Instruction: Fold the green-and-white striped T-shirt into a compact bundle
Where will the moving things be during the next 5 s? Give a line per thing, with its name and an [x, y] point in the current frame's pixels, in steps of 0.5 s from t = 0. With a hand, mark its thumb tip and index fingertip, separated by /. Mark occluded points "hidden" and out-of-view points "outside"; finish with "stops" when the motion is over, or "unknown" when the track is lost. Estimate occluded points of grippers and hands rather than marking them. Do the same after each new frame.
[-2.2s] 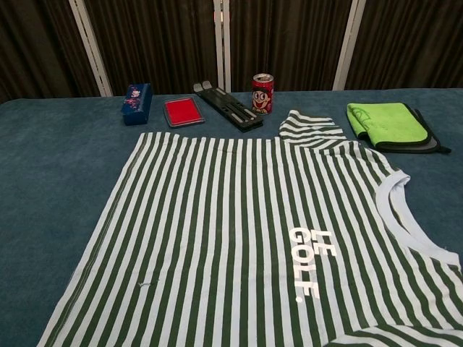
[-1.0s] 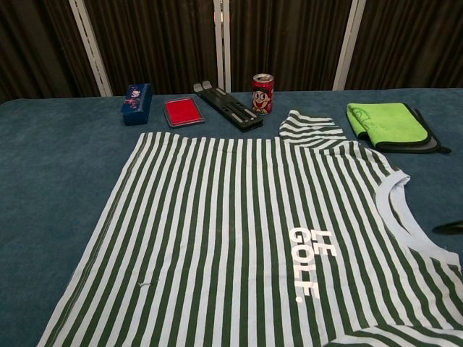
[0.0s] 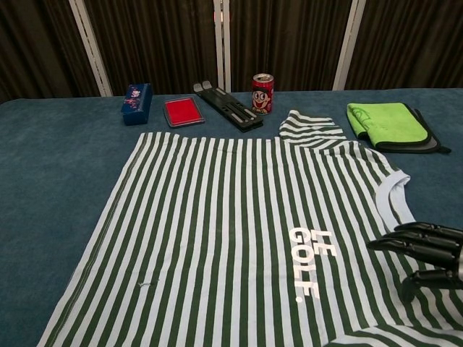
left robot hand: outside outside outside outside [1, 346]/[13, 338] [11, 346]/[29, 346] [35, 346]/[47, 346] [50, 346]/[60, 346] [51, 346]/[57, 346] [44, 346]/[48, 344] [36, 346]/[40, 343]
right robot hand: [441, 334]/[407, 304] [441, 320]/[424, 305] [439, 314]/[430, 303] [437, 311]/[428, 301] [438, 309]/[429, 299] [438, 307]/[430, 297] [438, 307]/[430, 297] [437, 305]/[429, 295] [437, 304]/[429, 293] [436, 302]/[429, 292] [442, 304]/[435, 295]

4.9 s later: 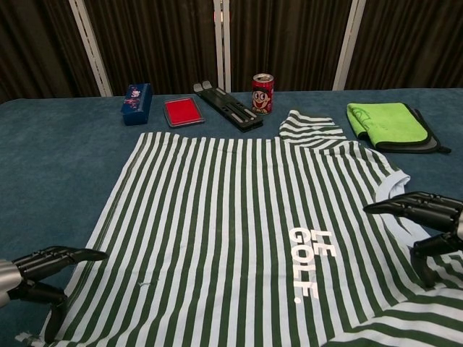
green-and-white striped T-shirt: [253, 250] [248, 253] [241, 265] [238, 273] [237, 277] [237, 280] [238, 279] [240, 263] [243, 236] [245, 223] [246, 218]
left robot hand: [46, 346]/[49, 341] [10, 346]/[15, 346] [0, 346]/[0, 346] outside outside outside [0, 346]/[0, 346] [25, 251]/[28, 246] [71, 186]/[74, 181] [90, 169]/[91, 163] [98, 172]/[99, 168]
right robot hand: [438, 296]/[430, 286] [455, 327]/[447, 318] [462, 346]/[462, 346] [462, 346]/[462, 346] outside outside [462, 346]/[462, 345] [427, 261]/[418, 253] [386, 198]/[375, 190] [373, 178]/[363, 170] [371, 180]/[362, 171]

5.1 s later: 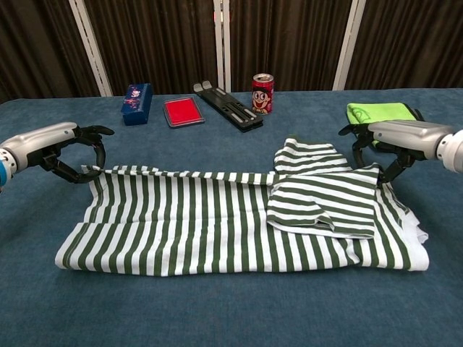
left robot hand: [98, 173]/[100, 168] [103, 172]/[122, 137] [90, 146]/[105, 99] [76, 132]/[90, 84] [61, 125]/[75, 74] [35, 126]/[52, 70] outside outside outside outside outside
right robot hand: [371, 181]/[362, 171] [368, 184]/[356, 171] [368, 185]/[356, 172] [368, 183]/[353, 163] [375, 186]/[340, 135] [409, 192]/[360, 137] [371, 132]/[333, 72] [331, 136]/[312, 109] [314, 147]/[302, 133] [309, 154]/[300, 141] [308, 156]/[300, 142]

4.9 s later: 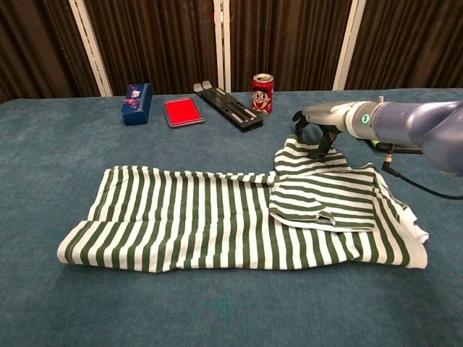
right robot hand: [307, 156]/[300, 142] [309, 156]/[301, 142] [307, 155]/[298, 137] [306, 152]/[296, 135] [305, 152]/[295, 135] [308, 160]/[298, 141] [323, 167]/[310, 148] [331, 185]/[316, 167] [341, 200]/[299, 161] [365, 195]/[307, 141] [462, 145]/[409, 82]

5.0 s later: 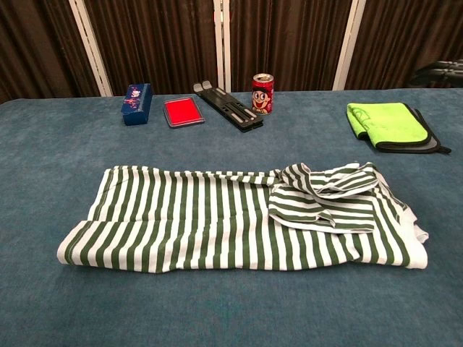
green-and-white striped T-shirt: [245, 220] [245, 220] [245, 220] [245, 220] [245, 220] [245, 219] [244, 219] [230, 219] [164, 220] [79, 220] [67, 219]
left robot hand: outside [20, 207]/[41, 175] [67, 209]/[84, 192] [84, 218]/[102, 204] [93, 219]/[110, 209] [96, 218]/[112, 210] [98, 215]/[111, 208] [80, 207]/[91, 201] [26, 202]/[38, 194] outside outside

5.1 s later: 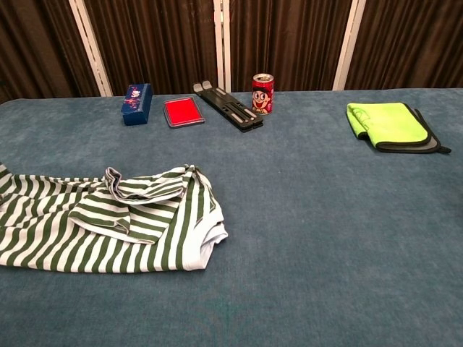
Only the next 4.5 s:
green-and-white striped T-shirt: [69, 219] [103, 213] [126, 218] stops
left robot hand: outside [56, 137]/[73, 126] [146, 178]/[161, 169] [178, 199]/[197, 178] [178, 183]/[217, 104] [152, 167]/[186, 91] [149, 202]/[184, 133] [181, 221]/[221, 147] [200, 244]/[244, 161] [160, 212]/[196, 116]

